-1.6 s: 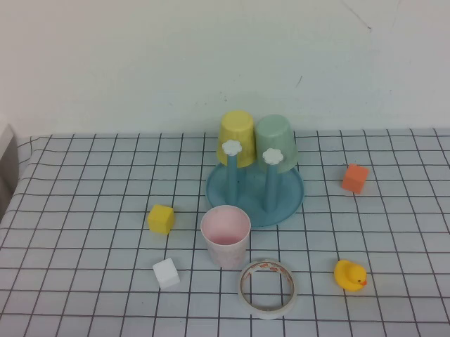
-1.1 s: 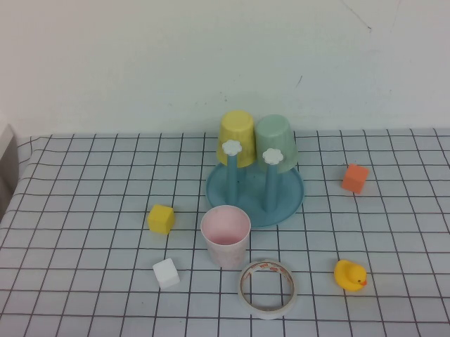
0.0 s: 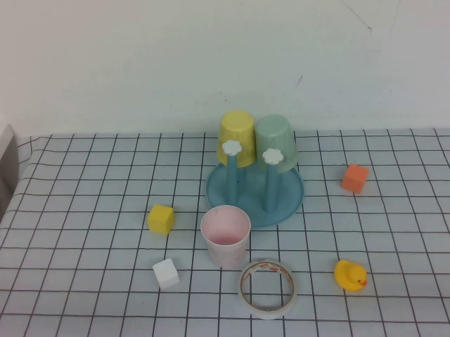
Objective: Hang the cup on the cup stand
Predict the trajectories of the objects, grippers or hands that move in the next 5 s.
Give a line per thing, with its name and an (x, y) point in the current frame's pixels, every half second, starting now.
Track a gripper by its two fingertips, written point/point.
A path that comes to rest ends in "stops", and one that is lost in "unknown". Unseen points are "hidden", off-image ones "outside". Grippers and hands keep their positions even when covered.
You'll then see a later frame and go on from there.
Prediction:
pink cup: (226, 236) (226, 236) (226, 236) (226, 236) (226, 236) (226, 236) (225, 229) (224, 220) (224, 211) (155, 144) (86, 77)
robot's right gripper: outside outside outside outside (399, 240)/(399, 240) (237, 197)/(239, 195) (237, 213)/(256, 193) (240, 231)/(256, 216) (236, 197)/(237, 196) (220, 11)/(222, 11) (106, 48)/(107, 47)

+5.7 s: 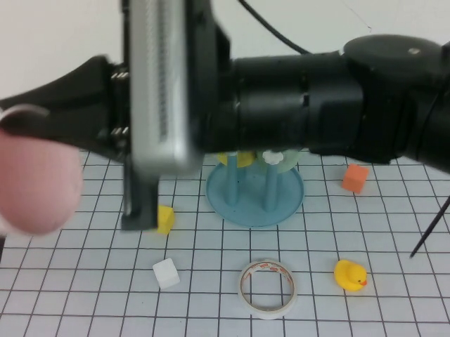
pink cup: (35, 172) (27, 211) (19, 251) (9, 254) (43, 161) (110, 115) (173, 97) (203, 121) (224, 149) (228, 168) (225, 167)
robot's left gripper: outside outside outside outside outside/(31, 121) (89, 49)/(128, 67) (182, 66)/(213, 80) (214, 93)/(242, 105) (215, 109)/(243, 120) (211, 116)/(246, 126) (222, 63)/(233, 70)
robot's right gripper: outside outside outside (105, 245)/(100, 194) (326, 279)/(326, 276) outside outside outside outside outside (370, 323)/(371, 321)

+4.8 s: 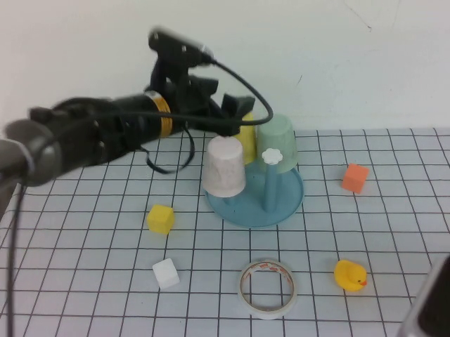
robot's left gripper: (216, 86)/(245, 99) outside (11, 53)/(12, 54) outside (50, 263)/(50, 263) outside outside (83, 329)/(84, 330) (80, 325)/(80, 325) (97, 329)/(97, 330) (21, 248)/(21, 248)
robot's right gripper: outside (346, 262)/(346, 261) (336, 206)/(337, 205) (320, 223)/(321, 222) (329, 268)/(329, 267) (449, 282)/(449, 282) outside outside outside outside outside

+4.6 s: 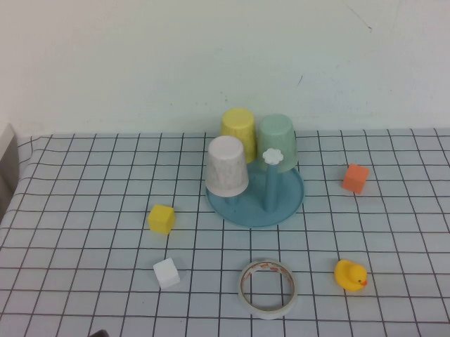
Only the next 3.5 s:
robot's left gripper: (100, 330)/(100, 330) outside outside outside stops

